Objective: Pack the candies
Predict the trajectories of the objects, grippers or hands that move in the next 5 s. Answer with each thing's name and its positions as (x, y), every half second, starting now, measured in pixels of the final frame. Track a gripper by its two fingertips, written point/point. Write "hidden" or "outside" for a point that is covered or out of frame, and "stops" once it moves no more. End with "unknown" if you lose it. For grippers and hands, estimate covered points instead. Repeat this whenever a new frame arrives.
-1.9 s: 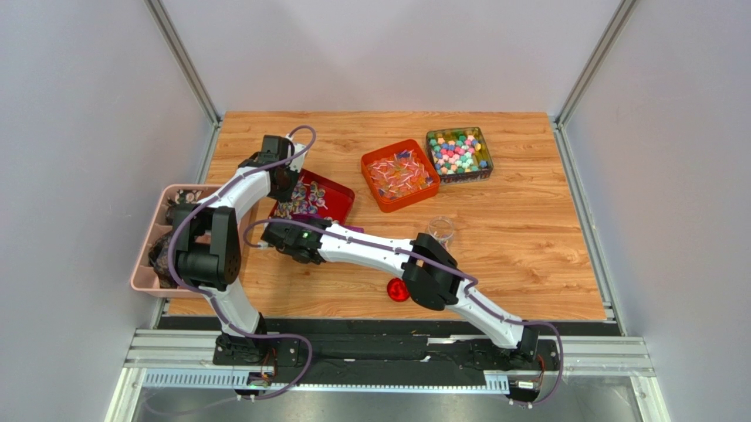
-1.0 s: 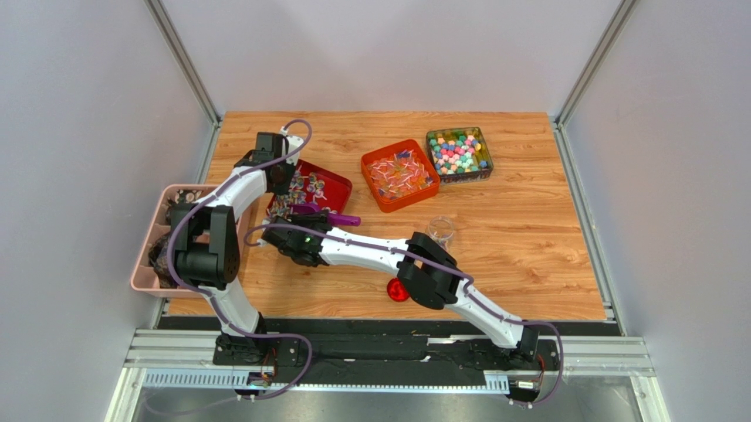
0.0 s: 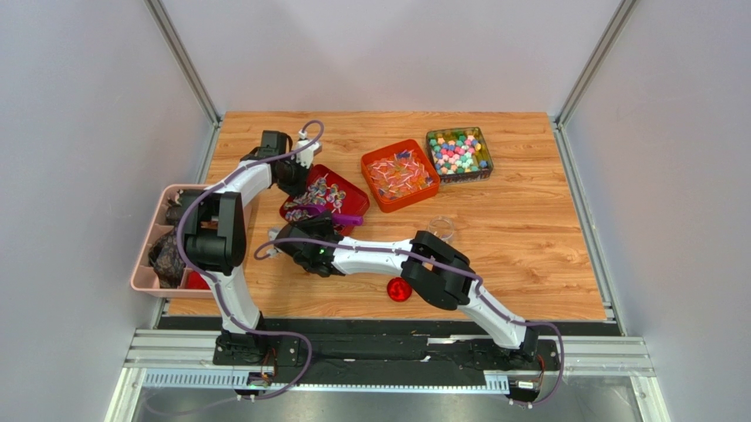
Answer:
dark red candy tray: (325, 202) (330, 209) (331, 213) stops
purple scoop: (325, 217) (325, 219) (328, 219) (329, 216) (329, 216) (329, 213) (330, 217) (331, 220) (335, 221) (342, 219) (354, 213)
robot's right gripper: (332, 217)/(330, 211) (330, 220)/(330, 212) (333, 222)/(335, 215) (333, 222)/(336, 215) (333, 221)/(336, 214) (334, 217)/(336, 210) (336, 218)/(338, 211) (336, 218)/(338, 211) (342, 218)/(343, 211) (345, 217)/(346, 209) (351, 220)/(352, 212)

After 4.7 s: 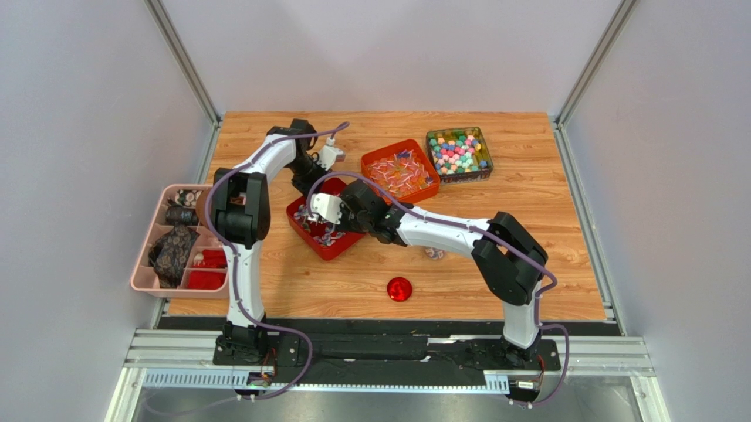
dark red candy tray: (330, 218) (326, 213) (321, 209) (317, 211) (313, 216) stops
purple scoop: (345, 218) (362, 209) (383, 184) (413, 167) (452, 191) (473, 225) (481, 240) (482, 236) (481, 231) stops
robot's left gripper: (316, 203)/(316, 203) (310, 200)/(310, 200) (302, 197)/(302, 197) (297, 199)/(297, 199) (289, 205)/(289, 205) (288, 206)/(288, 206) (288, 206)/(289, 206) (289, 204)/(292, 206) (287, 203)/(296, 206) (284, 202)/(301, 207) (283, 201)/(302, 208)
robot's right gripper: (348, 220)/(349, 212) (355, 214)/(357, 207) (377, 198)/(381, 190) (421, 173)/(426, 166) (465, 203)/(470, 195) (492, 242)/(496, 233) (495, 248)/(498, 239) (494, 244)/(497, 235) (495, 238)/(497, 229) (497, 232)/(499, 223) (496, 231)/(498, 222)

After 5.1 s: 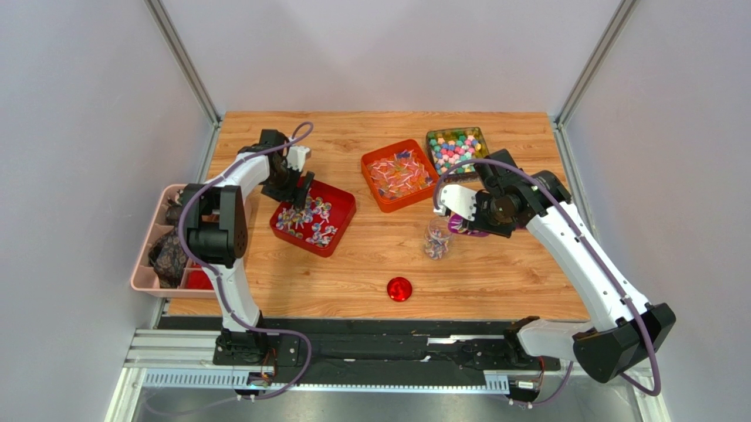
purple scoop: (479, 225) (474, 224) (471, 222) (467, 222) (466, 223) (466, 225) (464, 220) (458, 201) (428, 198) (402, 200) (389, 202)
robot's left gripper: (282, 201)/(303, 208) (280, 201)/(305, 208) (280, 201)/(305, 208) (280, 201)/(305, 209) (280, 201)/(305, 209) (280, 201)/(305, 209) (280, 201)/(305, 209) (281, 201)/(305, 209) (280, 201)/(303, 211) (276, 178)/(296, 187) (282, 184)/(297, 191)
robot's right gripper: (495, 230)/(496, 221) (492, 227)/(493, 217) (491, 226)/(492, 216) (488, 225)/(488, 216) (488, 223)/(488, 214) (490, 225)/(489, 216) (493, 222)/(492, 213) (486, 203)/(487, 193) (442, 203)/(444, 193) (416, 209)/(417, 200) (402, 208)/(404, 199)

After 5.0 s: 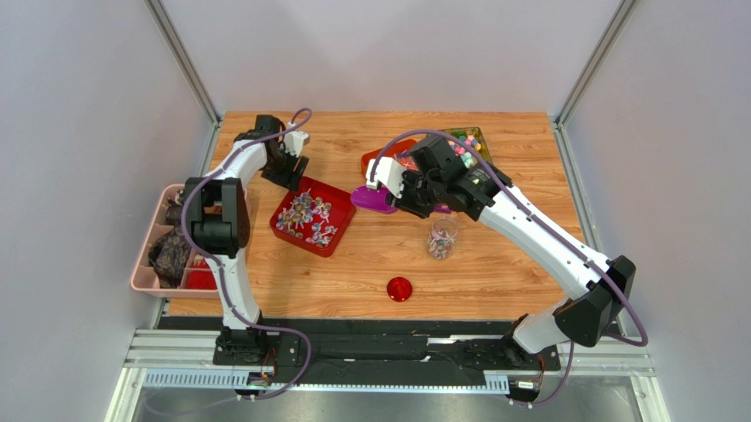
dark red candy tray: (313, 216) (313, 216) (314, 215) (317, 215) (319, 201) (320, 202) (318, 207) (319, 214) stops
purple scoop: (388, 202) (379, 212) (365, 207) (349, 197) (350, 191) (336, 190) (328, 202) (339, 206) (332, 215) (327, 216) (327, 218)
robot's left gripper: (282, 184)/(297, 191) (289, 184)/(300, 189) (299, 190)/(299, 190) (301, 184)/(301, 184) (295, 171)/(295, 171) (296, 180)/(296, 180) (295, 187)/(295, 187) (297, 188)/(297, 188) (296, 192)/(296, 192) stops
robot's right gripper: (402, 208)/(404, 199) (396, 215)/(397, 206) (385, 207)/(386, 199) (375, 195)/(376, 187) (366, 183)/(364, 174) (355, 185)/(351, 178) (347, 204)/(343, 198) (359, 206)/(357, 198) (350, 215)/(347, 207) (338, 216)/(336, 209) (334, 224)/(331, 217)

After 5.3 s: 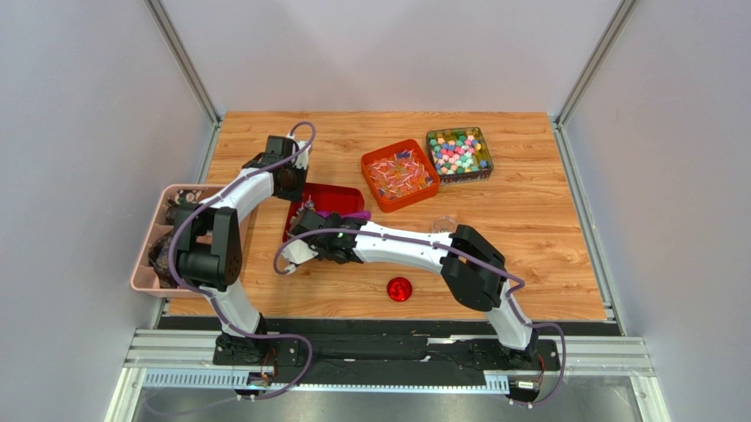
purple scoop: (329, 220) (324, 226) (320, 230) (318, 232) (317, 232) (319, 233) (323, 233) (327, 231) (324, 232) (320, 233) (317, 232)
robot's right gripper: (339, 226)/(335, 219) (342, 224)/(337, 217) (342, 234)/(339, 227) (334, 242)/(333, 234) (329, 239)/(330, 232) (327, 240)/(329, 233) (328, 236)/(331, 229) (335, 236)/(338, 229) (333, 236)/(335, 229) (324, 236)/(326, 228) (322, 234)/(324, 227)

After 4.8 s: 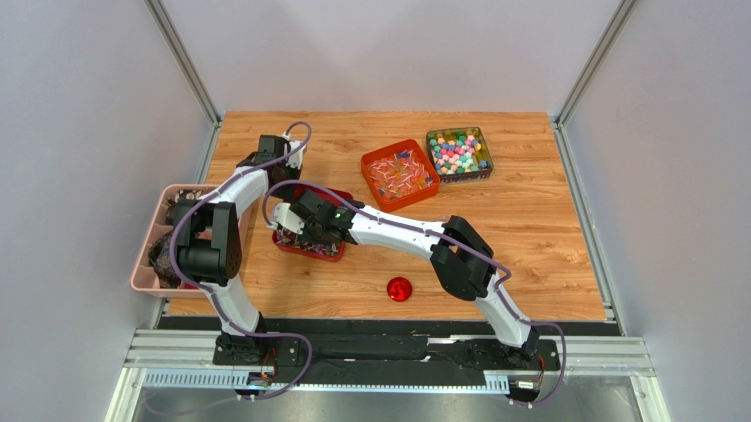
purple scoop: (318, 232) (316, 231) (316, 231) (316, 232) (317, 232) (320, 232) (329, 227) (348, 217) (399, 184) (458, 215) (470, 234)
robot's right gripper: (323, 235)/(325, 228) (322, 234)/(324, 226) (322, 234)/(324, 226) (325, 236)/(327, 228) (327, 237)/(329, 229) (332, 235)/(334, 227) (338, 234)/(340, 226) (354, 225)/(356, 217) (411, 195)/(415, 186) (471, 227)/(475, 219) (488, 246)/(491, 237)

